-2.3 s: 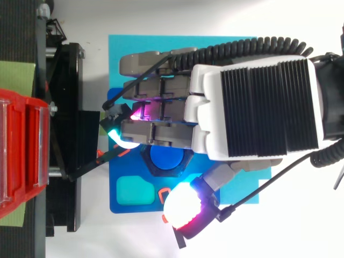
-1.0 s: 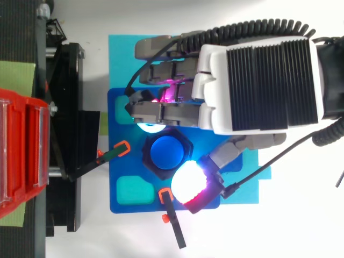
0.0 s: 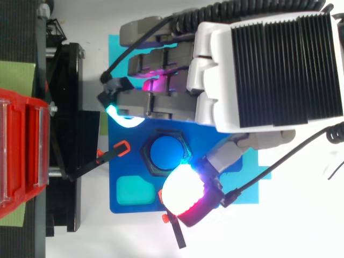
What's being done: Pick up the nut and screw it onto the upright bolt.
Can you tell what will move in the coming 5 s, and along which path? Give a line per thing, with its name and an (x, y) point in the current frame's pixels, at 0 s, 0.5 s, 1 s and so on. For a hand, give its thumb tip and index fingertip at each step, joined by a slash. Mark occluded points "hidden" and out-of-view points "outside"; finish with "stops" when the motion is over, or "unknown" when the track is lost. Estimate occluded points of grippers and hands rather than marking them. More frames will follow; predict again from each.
five-fingered robot hand: (177, 196)/(120, 114) (174, 211)/(106, 130) (176, 218)/(104, 140) (181, 209)/(123, 138) (185, 197)/(140, 130) (186, 182)/(154, 119) (184, 177)/(159, 117) (178, 191)/(138, 124) (172, 204)/(117, 130) (166, 210)/(111, 135) (166, 210)/(115, 137)

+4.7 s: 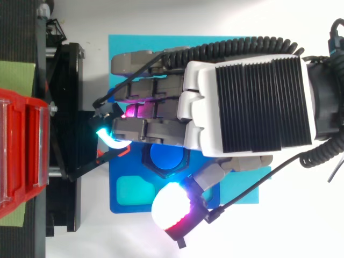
five-fingered robot hand: (164, 211)/(110, 136) (168, 210)/(119, 137) (172, 202)/(131, 133) (176, 189)/(141, 125) (179, 175)/(154, 116) (181, 167)/(151, 106) (177, 176)/(131, 107) (172, 197)/(121, 125) (172, 200)/(129, 133) (176, 185)/(143, 125) (180, 164)/(158, 108)

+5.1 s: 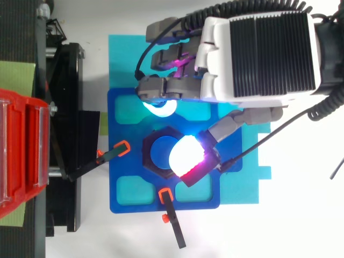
five-fingered robot hand: (181, 161)/(160, 106) (177, 162)/(138, 95) (173, 180)/(134, 111) (170, 199)/(130, 129) (167, 214)/(128, 144) (170, 203)/(132, 137) (174, 183)/(145, 124) (178, 166)/(155, 110) (177, 168)/(142, 105) (171, 188)/(122, 118) (165, 211)/(115, 136)

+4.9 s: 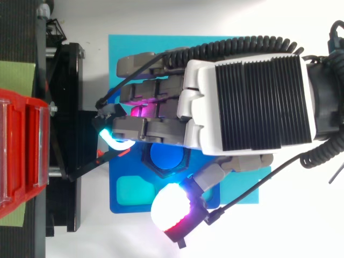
five-fingered robot hand: (164, 212)/(113, 137) (167, 200)/(127, 130) (170, 194)/(136, 127) (173, 184)/(144, 121) (175, 174)/(150, 114) (175, 173)/(147, 111) (174, 180)/(143, 116) (173, 182)/(138, 116) (174, 181)/(133, 114) (174, 180)/(128, 112) (210, 165)/(155, 95)

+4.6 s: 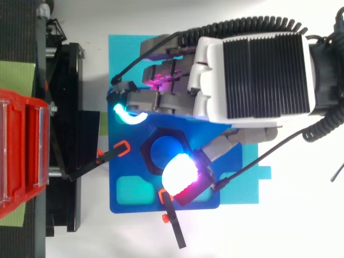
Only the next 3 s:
five-fingered robot hand: (174, 180)/(127, 112) (219, 162)/(162, 91) (263, 144)/(198, 69) (284, 136)/(216, 63) (297, 133)/(224, 61) (298, 122)/(223, 60) (300, 104)/(225, 55)

